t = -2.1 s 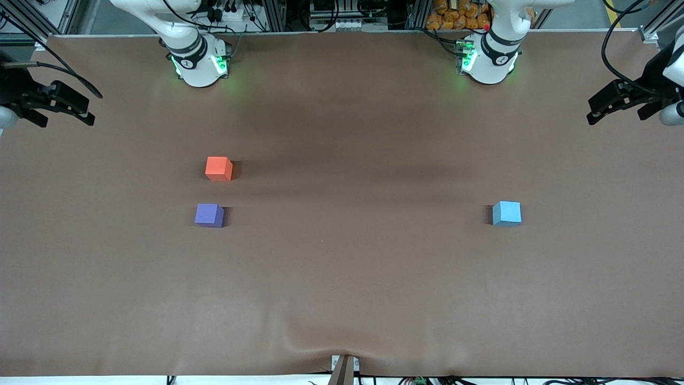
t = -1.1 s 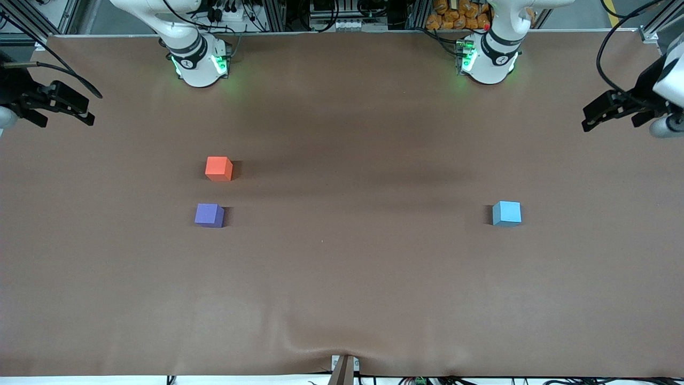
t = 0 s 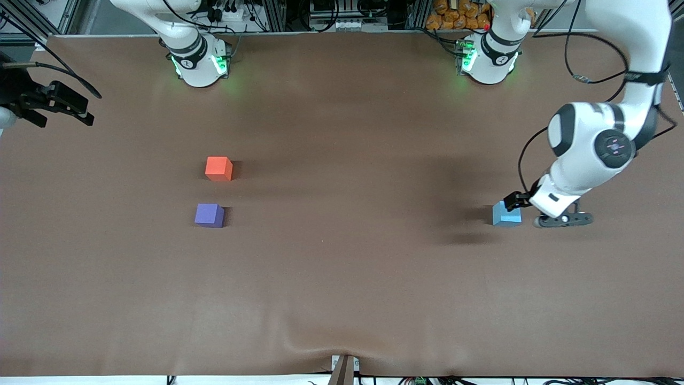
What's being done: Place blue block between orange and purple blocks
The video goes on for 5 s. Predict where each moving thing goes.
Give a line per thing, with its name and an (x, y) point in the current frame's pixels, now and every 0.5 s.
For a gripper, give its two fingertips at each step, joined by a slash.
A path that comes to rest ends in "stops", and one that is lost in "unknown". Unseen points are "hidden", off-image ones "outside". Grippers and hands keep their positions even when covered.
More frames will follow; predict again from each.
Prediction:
light blue block: (507, 213) (505, 214) (504, 214) (489, 215) (433, 215) (365, 206) (316, 198) (301, 192) stops
robot's left gripper: (509, 209)/(540, 207) (500, 212)/(528, 212) (497, 213)/(522, 213) (485, 215)/(502, 216) (424, 211)/(443, 213) (347, 210)/(366, 210) (302, 194)/(320, 194) (292, 190)/(309, 190) (282, 187)/(310, 187) (306, 196)/(339, 192) (412, 222)/(446, 209)
robot's right gripper: (48, 124)/(91, 122) (48, 123)/(91, 122) (48, 123)/(91, 122) (48, 123)/(91, 122) (47, 123)/(90, 122) (46, 123)/(90, 122) (46, 123)/(89, 122) (46, 123)/(89, 122) (46, 123)/(89, 122) (54, 131)/(96, 129) (67, 134)/(109, 130)

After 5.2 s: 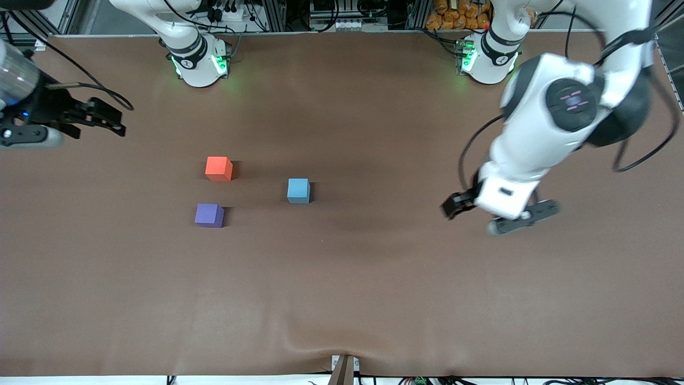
light blue block: (298, 190) (298, 190) (298, 190) (298, 190) (298, 190) (298, 190) (298, 190) (298, 190) (298, 191) (294, 194) (279, 199)
robot's left gripper: (451, 215)/(486, 203) (526, 204)/(561, 191) (606, 160)/(647, 151) (606, 161)/(647, 152) (618, 170)/(663, 165) (625, 162)/(672, 158) (622, 159)/(670, 156) (620, 159)/(668, 156) (612, 159)/(660, 157) stops
robot's right gripper: (82, 135)/(123, 132) (139, 145)/(179, 145) (199, 165)/(238, 163) (236, 178)/(271, 176) (265, 184)/(297, 180) (278, 187)/(307, 183) (280, 188)/(308, 185) (285, 188)/(312, 186) (289, 190)/(311, 189) (288, 191)/(305, 190) (270, 196)/(288, 196)

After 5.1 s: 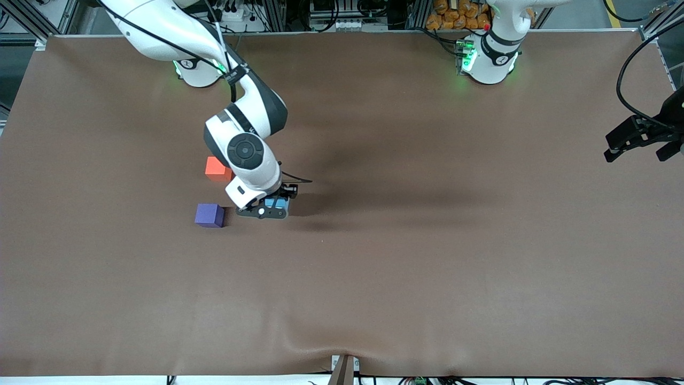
light blue block: (276, 200) (248, 200) (212, 195) (203, 190) (200, 188) (201, 188) (202, 188) (205, 188) (209, 188) stops
robot's right gripper: (267, 197)/(285, 198) (240, 193)/(258, 194) (201, 190)/(219, 189) (193, 187)/(211, 186) (190, 186)/(207, 185) (193, 185)/(210, 185) (194, 186)/(210, 185) (197, 186)/(213, 185) (200, 187)/(216, 187) stops

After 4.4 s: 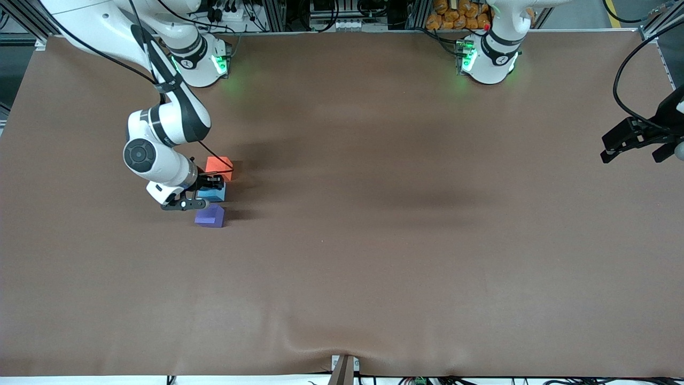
robot's left gripper: (606, 159)/(653, 158) (603, 160)/(650, 159) (597, 160)/(644, 160) (579, 155)/(626, 156) (570, 146)/(616, 149) (571, 145)/(617, 148) (573, 145)/(619, 147) (576, 144)/(622, 146) (578, 143)/(624, 145) stops
robot's right gripper: (202, 188)/(218, 187) (205, 189)/(221, 188) (205, 189)/(221, 188) (199, 189)/(225, 188) (196, 191)/(223, 190) (171, 192)/(204, 192) (142, 188)/(178, 189) (85, 185)/(124, 188) (34, 166)/(77, 172) outside/(30, 136) (5, 115)/(48, 121)

